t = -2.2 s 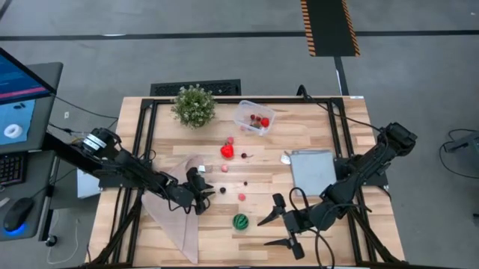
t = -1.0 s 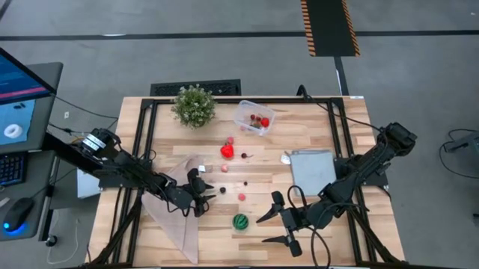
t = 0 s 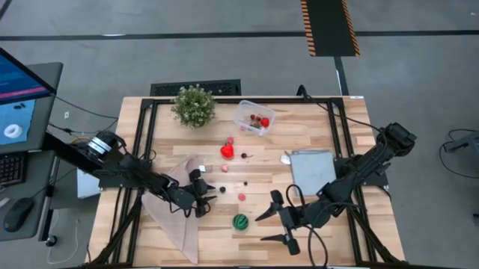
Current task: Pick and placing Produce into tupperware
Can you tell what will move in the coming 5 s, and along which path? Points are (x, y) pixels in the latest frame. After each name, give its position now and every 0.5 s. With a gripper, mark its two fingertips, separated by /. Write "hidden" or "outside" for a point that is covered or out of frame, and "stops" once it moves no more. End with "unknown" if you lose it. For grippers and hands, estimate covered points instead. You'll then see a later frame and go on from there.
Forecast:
dark cherry: (222, 190) (222, 187) (222, 186) (220, 182) (219, 180) (219, 180) (219, 179) (219, 179) (219, 179) (220, 179) hidden
robot's left gripper: (216, 189)/(217, 196) (220, 190)/(221, 197) (220, 190)/(221, 197) (219, 185)/(221, 193) (217, 181)/(219, 188) (215, 178)/(218, 185) (216, 176)/(219, 182) (218, 175)/(222, 181) (218, 175)/(222, 181) (219, 175)/(223, 181) (222, 178)/(225, 183)

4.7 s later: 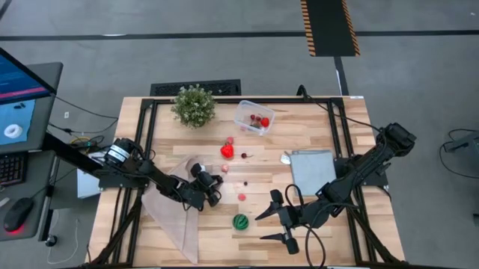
dark cherry: (220, 180) hidden hidden (222, 182) (223, 182) (223, 182) (231, 175) hidden hidden hidden hidden
robot's left gripper: (220, 177)/(222, 180) (226, 178)/(228, 183) (230, 184)/(230, 186) (223, 179)/(226, 186) (223, 178)/(225, 184) (224, 178)/(226, 182) (231, 173)/(233, 177) (249, 149)/(252, 153) (246, 111)/(249, 114) (243, 109)/(249, 115) (246, 120)/(250, 128)
robot's right gripper: (260, 239)/(256, 220) (260, 239)/(256, 220) (260, 239)/(256, 220) (260, 239)/(256, 220) (260, 238)/(255, 219) (259, 236)/(254, 217) (256, 233)/(252, 214) (263, 232)/(258, 212) (277, 248)/(268, 228) (274, 244)/(266, 223) (272, 244)/(265, 223)

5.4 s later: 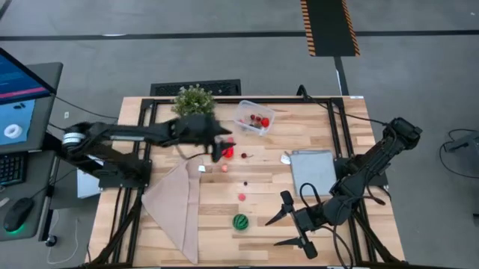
robot's left gripper: (232, 133)/(235, 144) (217, 155)/(218, 165) (215, 168)/(213, 181) stops
robot's right gripper: (274, 246)/(266, 225) (262, 233)/(257, 213) (239, 197)/(242, 183) (234, 198)/(238, 186) (242, 182)/(250, 174) (243, 185)/(253, 177) (243, 185)/(252, 178) (246, 184)/(251, 180) (247, 181)/(249, 179) (244, 170)/(246, 169) (250, 131)/(253, 130)

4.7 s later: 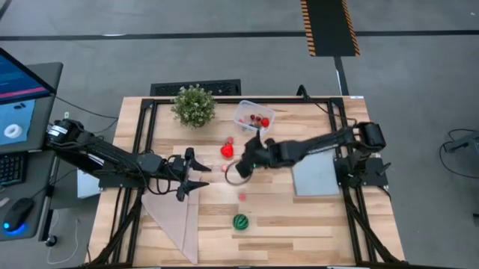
robot's right gripper: (245, 157)/(247, 155) (254, 121)/(256, 120) (248, 123)/(257, 119) (242, 165)/(250, 159) (248, 188)/(255, 178) (251, 214)/(257, 202) (233, 232)/(238, 221) (235, 219)/(242, 209) (234, 228)/(239, 217) (258, 198)/(266, 186) (270, 183)/(278, 172)

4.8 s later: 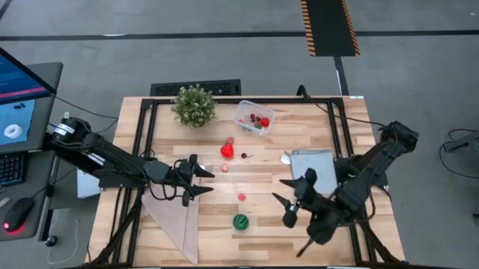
robot's left gripper: (216, 177)/(214, 189) (215, 171)/(215, 183) (215, 171)/(215, 183) (205, 159)/(207, 170) (202, 158)/(205, 170) (200, 159)/(201, 171) stops
robot's right gripper: (273, 193)/(280, 180) (266, 162)/(275, 152) (251, 148)/(260, 139) (233, 153)/(241, 146) (221, 151)/(233, 143) (219, 152)/(233, 142) (219, 156)/(232, 146) (219, 154)/(232, 144) (220, 155)/(230, 148) (220, 154)/(230, 147) (219, 145)/(229, 137)

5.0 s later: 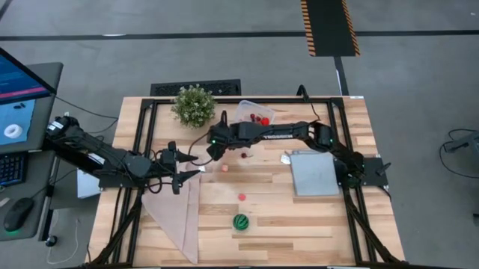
robot's right gripper: (219, 145)/(229, 137) (237, 123)/(247, 116) (247, 116)/(259, 108) (250, 119)/(262, 110) (245, 143)/(253, 129) (239, 158)/(247, 145) (235, 162)/(242, 149) (241, 162)/(248, 150) (241, 161)/(248, 149) (243, 159)/(248, 151) (246, 156)/(247, 155)

